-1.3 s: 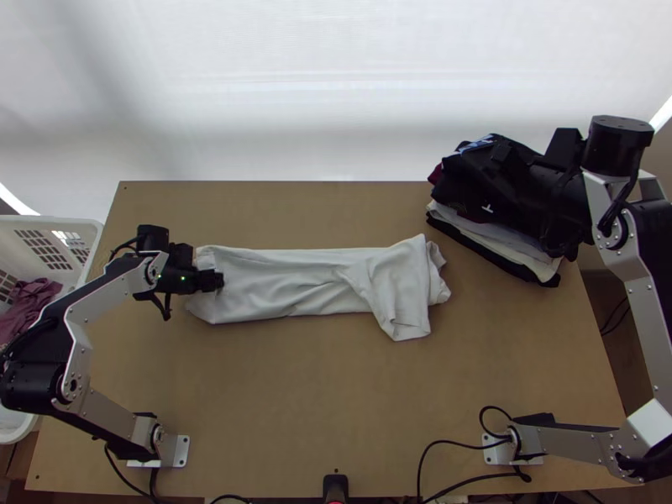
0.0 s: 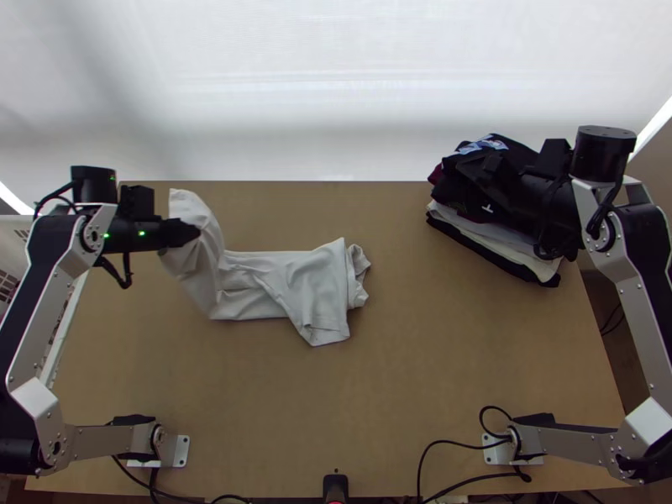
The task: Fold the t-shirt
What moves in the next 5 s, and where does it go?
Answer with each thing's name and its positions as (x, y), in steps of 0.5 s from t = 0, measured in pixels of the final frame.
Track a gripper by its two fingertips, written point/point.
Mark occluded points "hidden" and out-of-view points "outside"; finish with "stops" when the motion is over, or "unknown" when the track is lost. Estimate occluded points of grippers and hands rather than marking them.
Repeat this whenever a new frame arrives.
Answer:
white t-shirt: (273, 279) (286, 282) (299, 284) (310, 286) (312, 286) (312, 286) (312, 286) (308, 286) (315, 269) (368, 169) (469, 98)
robot's left gripper: (200, 231)/(200, 231) (271, 238)/(271, 238) (325, 255)/(325, 255) (360, 241)/(360, 241) (295, 184)/(295, 184) (236, 180)/(236, 180) (212, 184)/(212, 184) (189, 189)/(189, 189) (182, 193)/(182, 193) stops
robot's right gripper: (469, 171)/(469, 171) (473, 169)/(473, 169) (475, 169)/(475, 169) (445, 208)/(445, 208) (383, 255)/(383, 255) (369, 262)/(369, 262) (362, 274)/(362, 274) (328, 276)/(328, 276) (323, 259)/(323, 259) (372, 145)/(372, 145) (490, 52)/(490, 52)

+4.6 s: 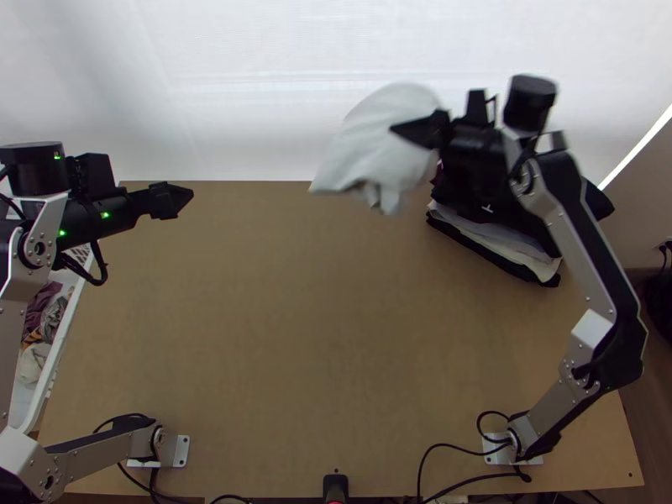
white t-shirt: (381, 145) (491, 86) (512, 116) (506, 159) (519, 174) (522, 176) stops
robot's left gripper: (178, 194)/(178, 194) (177, 195)/(177, 195) (183, 192)/(183, 192) (185, 189)/(185, 189) (187, 190)/(187, 190) (182, 187)/(182, 187) (146, 175)/(146, 175) (100, 165)/(100, 165) (13, 149)/(13, 149) (38, 238)/(38, 238) (95, 300)/(95, 300)
robot's right gripper: (398, 116)/(398, 116) (501, 56)/(501, 56) (525, 87)/(525, 87) (530, 144)/(530, 144) (566, 162)/(566, 162) (668, 150)/(668, 150) (552, 133)/(552, 133) (558, 154)/(558, 154) outside (581, 254)/(581, 254) (511, 295)/(511, 295)

